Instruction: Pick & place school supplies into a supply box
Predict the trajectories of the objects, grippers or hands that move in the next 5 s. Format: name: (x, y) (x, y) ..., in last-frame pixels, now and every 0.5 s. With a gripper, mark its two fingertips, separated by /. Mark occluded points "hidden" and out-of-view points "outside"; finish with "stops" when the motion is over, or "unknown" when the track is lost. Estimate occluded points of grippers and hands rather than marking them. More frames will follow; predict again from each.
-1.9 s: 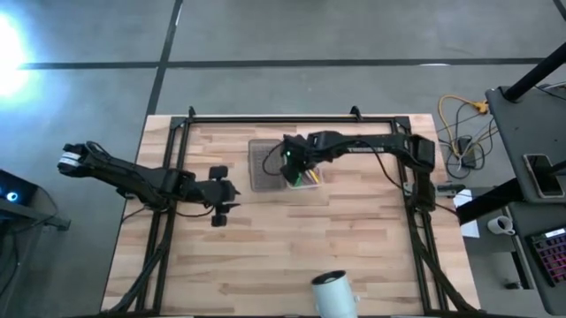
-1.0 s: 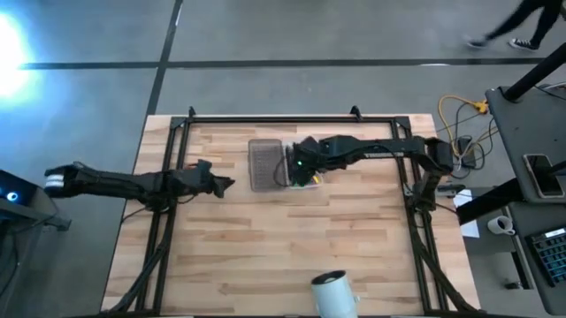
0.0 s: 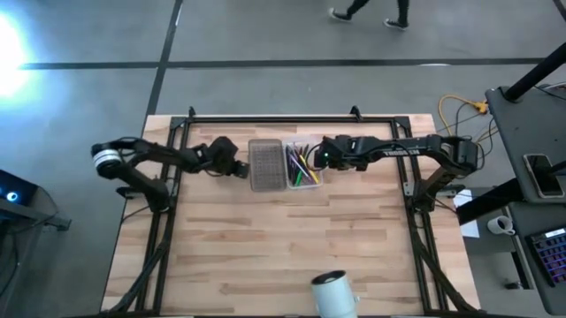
plastic supply box with gray hinged lid: (286, 164) (293, 163) (300, 162) (300, 162) (297, 162) (296, 163) (297, 163) (298, 163) (294, 164) stops
robot's left gripper: (246, 171)/(246, 171) (253, 168)/(253, 168) (270, 160)/(270, 160) (281, 154)/(281, 154) (276, 163)/(276, 163) (285, 157)/(285, 157) (299, 167)/(299, 167) (296, 169)/(296, 169) (294, 168)/(294, 168) (293, 167)/(293, 167) (285, 147)/(285, 147)
robot's right gripper: (332, 163)/(332, 163) (334, 167)/(334, 167) (334, 168)/(334, 168) (319, 168)/(319, 168) (323, 170)/(323, 170) (322, 161)/(322, 161) (316, 159)/(316, 159) (318, 157)/(318, 157) (311, 160)/(311, 160) (312, 162)/(312, 162) (320, 145)/(320, 145)

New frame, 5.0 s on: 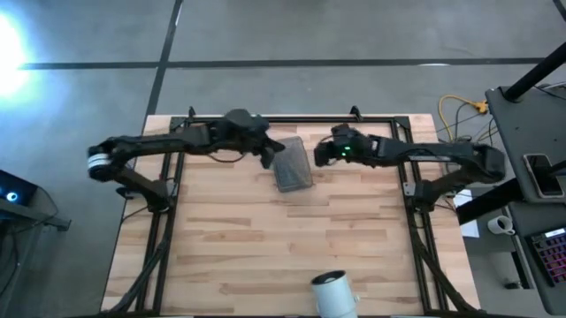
robot's left gripper: (285, 147)/(285, 147) (256, 144)/(256, 144) (243, 164)/(243, 164) (241, 171)/(241, 171) (229, 172)/(229, 172) (228, 176)/(228, 176) (227, 179)/(227, 179) (227, 179)/(227, 179) (228, 180)/(228, 180) (220, 178)/(220, 178) (222, 183)/(222, 183)
robot's right gripper: (320, 145)/(320, 145) (342, 146)/(342, 146) (338, 178)/(338, 178) (347, 180)/(347, 180) (351, 178)/(351, 178) (350, 183)/(350, 183) (355, 183)/(355, 183) (360, 185)/(360, 185) stops

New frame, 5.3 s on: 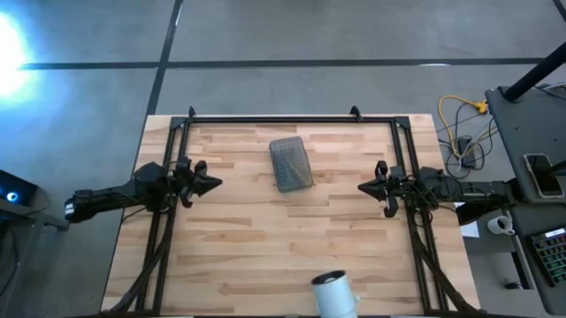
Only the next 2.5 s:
robot's left gripper: (224, 184)/(224, 184) (229, 187)/(229, 187) (232, 191)/(232, 191) stops

